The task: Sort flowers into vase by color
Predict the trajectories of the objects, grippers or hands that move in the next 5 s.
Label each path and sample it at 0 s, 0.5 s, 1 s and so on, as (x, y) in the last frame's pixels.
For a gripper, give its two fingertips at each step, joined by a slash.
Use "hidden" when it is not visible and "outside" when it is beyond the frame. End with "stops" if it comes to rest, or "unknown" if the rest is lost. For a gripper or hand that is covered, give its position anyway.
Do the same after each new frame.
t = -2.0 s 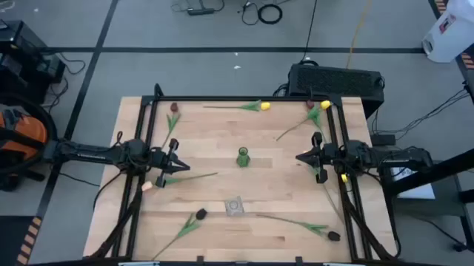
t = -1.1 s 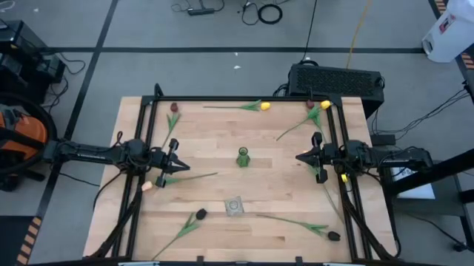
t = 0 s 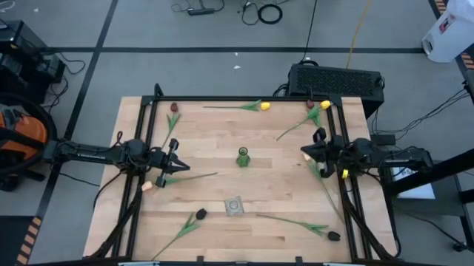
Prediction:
peach tulip: (321, 182) (321, 182) (321, 182) (321, 182) (321, 182) (321, 182) (321, 182) (321, 182) (321, 182) (320, 181) (310, 162)
robot's right gripper: (302, 148)/(302, 148) (305, 140)/(305, 140) (291, 134)/(291, 134) (275, 141)/(275, 141) (294, 137)/(294, 137) (307, 143)/(310, 141) (304, 155)/(313, 150) (310, 162)/(318, 155) (311, 173)/(319, 167) (314, 172)/(315, 171) (302, 152)/(302, 152)

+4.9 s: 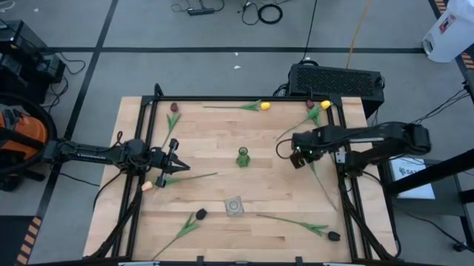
peach tulip: (315, 171) (290, 126) (265, 106) (248, 114) (245, 121) (242, 127) (240, 132) (241, 135) (242, 136) (243, 135) (238, 134)
robot's right gripper: (307, 158)/(307, 158) (289, 112)/(289, 112) (259, 100)/(259, 100) (243, 115)/(243, 115) (237, 122)/(237, 122) (237, 125)/(237, 125) (237, 128)/(237, 128) (240, 131)/(240, 131) (239, 132)/(242, 130) (239, 131)/(244, 128) (245, 127)/(251, 122)

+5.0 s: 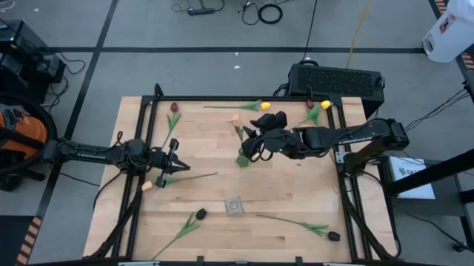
robot's left gripper: (190, 169)/(190, 170) (191, 168)/(190, 169) (192, 162)/(192, 164) (191, 161)/(190, 162) (196, 158)/(196, 158) (205, 182)/(205, 182) (198, 205)/(198, 206) (204, 206)/(207, 211) (190, 208)/(195, 214) (179, 229)/(185, 235) (179, 228)/(185, 235)
robot's right gripper: (245, 127)/(251, 122) (268, 143)/(275, 138) (279, 162)/(285, 158) (280, 166)/(286, 163) (286, 166)/(291, 162) (294, 182)/(299, 177) (298, 191)/(300, 187) stops

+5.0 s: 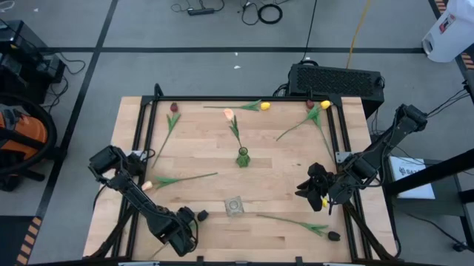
black tulip: (184, 232) (182, 231) (180, 218) (188, 186) (200, 158) (218, 165) (228, 179) (236, 190) (233, 191) stops
robot's left gripper: (179, 228)/(185, 235) (183, 227)/(185, 230) (186, 215)/(186, 215) (193, 182)/(194, 182) (206, 159)/(206, 159) (225, 170)/(225, 170) (235, 184)/(235, 184) (239, 190)/(239, 190) (234, 194)/(234, 194) stops

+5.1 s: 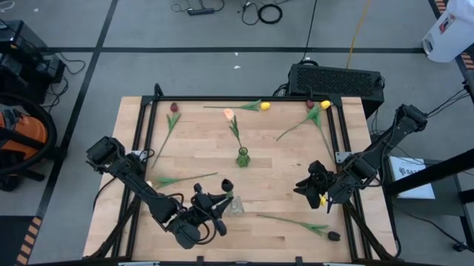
black tulip: (230, 193) (233, 193) (241, 185) stops
robot's left gripper: (231, 194)/(234, 197) (231, 192)/(235, 199) (221, 188)/(226, 195) (209, 187)/(213, 193) (187, 165)/(192, 170) (182, 160)/(185, 166) (184, 165)/(185, 171) (188, 156)/(190, 161) (189, 149)/(191, 154) (188, 145)/(191, 150) (189, 145)/(191, 150)
robot's right gripper: (294, 190)/(296, 186) (294, 191)/(296, 187) (294, 192)/(296, 187) (293, 190)/(296, 187) (285, 171)/(287, 169) (274, 152)/(276, 150) (281, 142)/(284, 142) (299, 124)/(308, 128) (300, 118)/(307, 125) (298, 121)/(303, 127) (302, 123)/(303, 123)

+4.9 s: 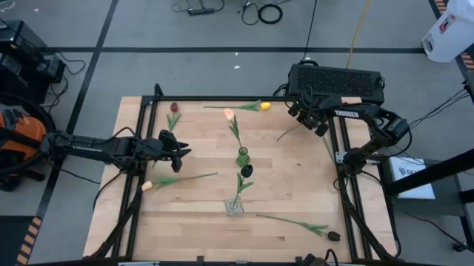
yellow tulip: (307, 119) (300, 100) (283, 86) (258, 95) (241, 114) (235, 122) (235, 126) (237, 128) (240, 130) (242, 132) (246, 130)
robot's right gripper: (301, 123)/(303, 124) (298, 112)/(299, 112) (282, 88)/(282, 88) (252, 106)/(252, 106) (244, 126)/(244, 126) (236, 128)/(236, 128) (237, 132)/(237, 132) (239, 137)/(239, 136) (241, 141)/(241, 141) stops

